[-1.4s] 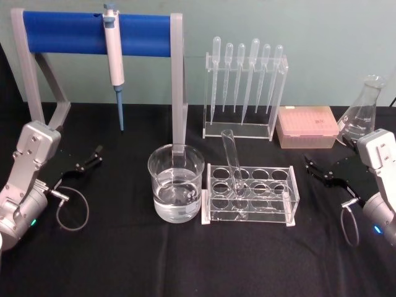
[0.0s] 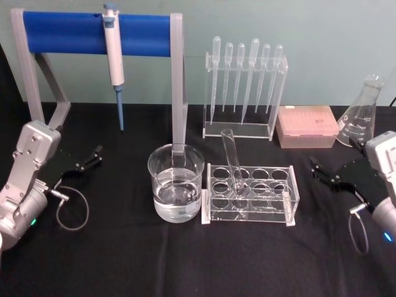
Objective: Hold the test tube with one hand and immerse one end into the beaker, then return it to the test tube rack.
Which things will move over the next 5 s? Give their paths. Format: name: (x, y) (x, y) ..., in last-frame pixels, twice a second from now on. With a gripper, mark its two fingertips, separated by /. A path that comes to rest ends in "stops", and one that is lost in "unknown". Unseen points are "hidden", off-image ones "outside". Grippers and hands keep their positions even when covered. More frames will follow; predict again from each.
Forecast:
glass test tube: (235, 174) (235, 174) (235, 174) (236, 172) (240, 158) (244, 145) (247, 136) stops
robot's right gripper: (313, 164)/(350, 144) (262, 182)/(294, 153) (219, 177)/(246, 147) (211, 170)/(233, 147) (219, 164)/(229, 154) (230, 141)/(237, 135) (236, 122)/(244, 116) stops

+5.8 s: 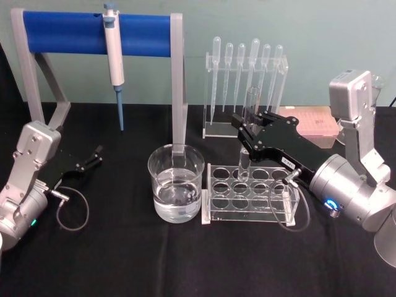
glass test tube: (248, 135) (248, 135) (248, 135) (248, 135) (248, 135) (240, 124) (201, 116) (178, 136) (177, 159) stops
robot's right gripper: (236, 122)/(244, 116) (236, 122)/(244, 116) (236, 122)/(244, 116) (236, 122)/(244, 116) (236, 122)/(244, 116) (233, 117)/(241, 111) (180, 91)/(188, 85) (162, 132)/(169, 125) (164, 150)/(171, 144) stops

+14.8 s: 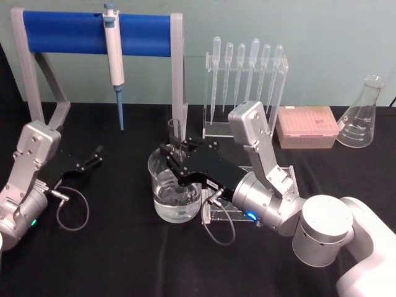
glass test tube: (178, 161) (178, 161) (178, 161) (179, 134) (220, 107) (250, 140) (241, 150) (239, 165) (235, 174) stops
robot's right gripper: (164, 151)/(172, 144) (164, 151)/(172, 144) (164, 151)/(172, 144) (164, 121)/(172, 114) (207, 95)/(216, 88) (237, 127)/(246, 121) (228, 138)/(236, 132) (227, 153)/(235, 148) (223, 165)/(234, 157) (253, 190)/(281, 170) (307, 158)/(347, 146)

